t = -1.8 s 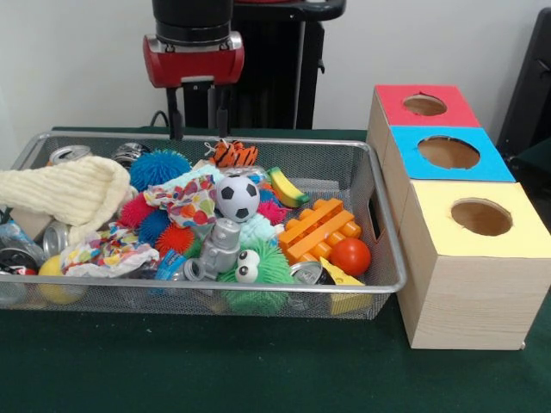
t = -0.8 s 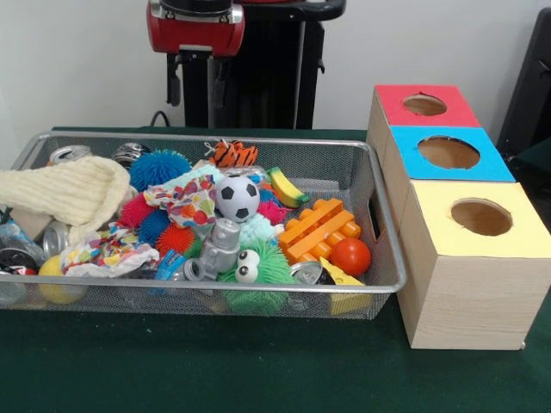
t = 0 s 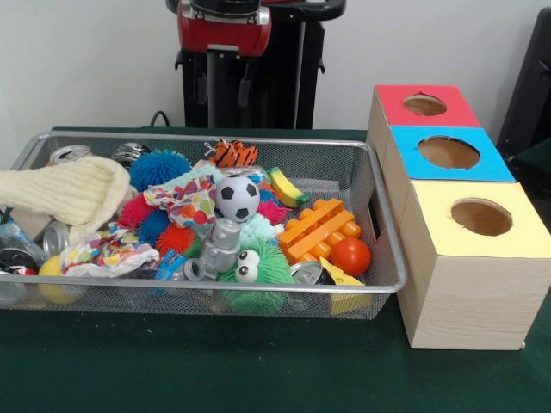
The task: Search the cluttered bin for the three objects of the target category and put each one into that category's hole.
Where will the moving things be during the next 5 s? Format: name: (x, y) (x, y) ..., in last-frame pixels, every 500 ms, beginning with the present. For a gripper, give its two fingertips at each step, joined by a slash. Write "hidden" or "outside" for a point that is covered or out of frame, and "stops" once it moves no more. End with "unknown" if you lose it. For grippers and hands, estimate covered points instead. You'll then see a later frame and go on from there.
gripper: (234, 103)/(202, 102) (250, 97)/(218, 92) (230, 100)/(201, 90) (228, 90)/(202, 80) (255, 86)/(229, 75) (255, 97)/(231, 86) (228, 123)/(205, 112) (225, 133)/(204, 122) (232, 145)/(211, 133) (232, 151)/(211, 140) (234, 156)/(213, 144)

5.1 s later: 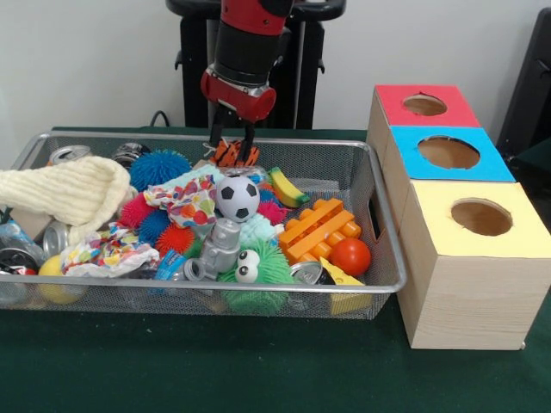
gripper: (234, 155)/(214, 144) (236, 153)/(215, 142) (239, 152)/(218, 141) (239, 152)/(218, 141) (239, 152)/(218, 142) (236, 158)/(216, 147) (237, 167)/(217, 157) (238, 170)/(218, 159) (242, 163)/(221, 152) (254, 145)/(233, 134) (257, 138)/(234, 128)

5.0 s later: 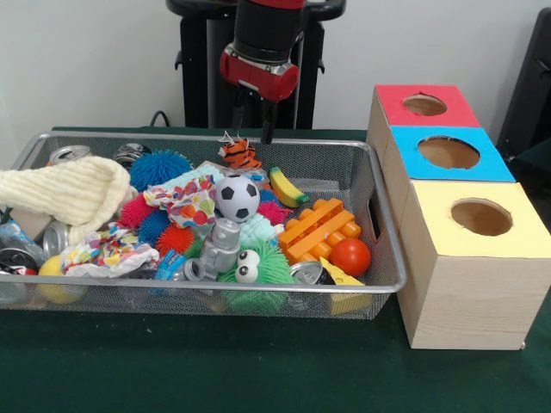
gripper: (257, 138)/(234, 128) (243, 140)/(222, 129) (242, 146)/(222, 135) (248, 147)/(227, 136) (254, 143)/(232, 132) (254, 142)/(232, 132) (251, 146)/(229, 135) (252, 147)/(229, 136) (251, 151)/(229, 140) (249, 160)/(227, 149) (248, 166)/(225, 155)

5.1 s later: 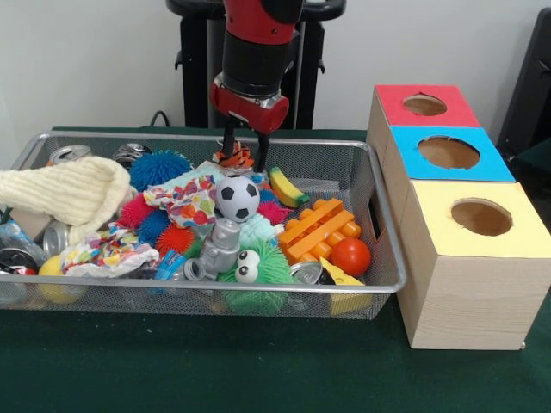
gripper: (249, 167)/(227, 155) (261, 161)/(237, 149) (259, 162)/(234, 150) (248, 163)/(224, 151) (240, 175)/(216, 163) (234, 194)/(211, 182) (235, 206)/(212, 195) (236, 216)/(213, 205) (232, 221)/(209, 210) stops

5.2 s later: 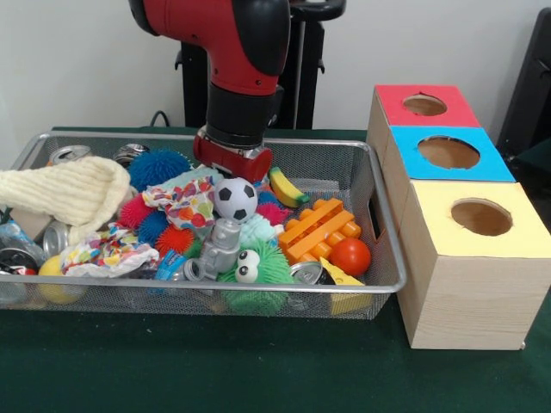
crumpled polka-dot paper: hidden hidden hidden (242, 183) (243, 179) (235, 182) (232, 184) (232, 179) (232, 178) (238, 179) (245, 179)
gripper: (229, 219)/(211, 210) (219, 214)/(219, 214) (219, 205)/(219, 205) (233, 180)/(233, 180) (237, 166)/(237, 166) (222, 174)/(222, 174) (218, 179)/(218, 179) (230, 190)/(207, 179) (230, 192)/(207, 181) (234, 190)/(210, 179) (253, 187)/(228, 177)

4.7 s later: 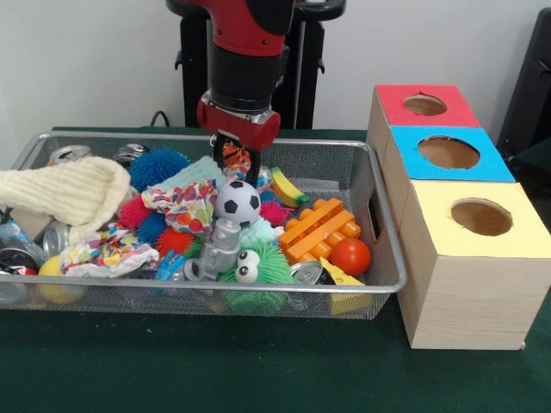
gripper: (241, 188)/(216, 177) (259, 187)/(234, 177) (258, 187)/(233, 177) (247, 189)/(223, 179) (258, 171)/(234, 162) (267, 153)/(242, 144) (260, 140)/(235, 130) (250, 142)/(225, 133) (265, 143)/(240, 134) (292, 123)/(269, 114) (277, 107)/(257, 97)

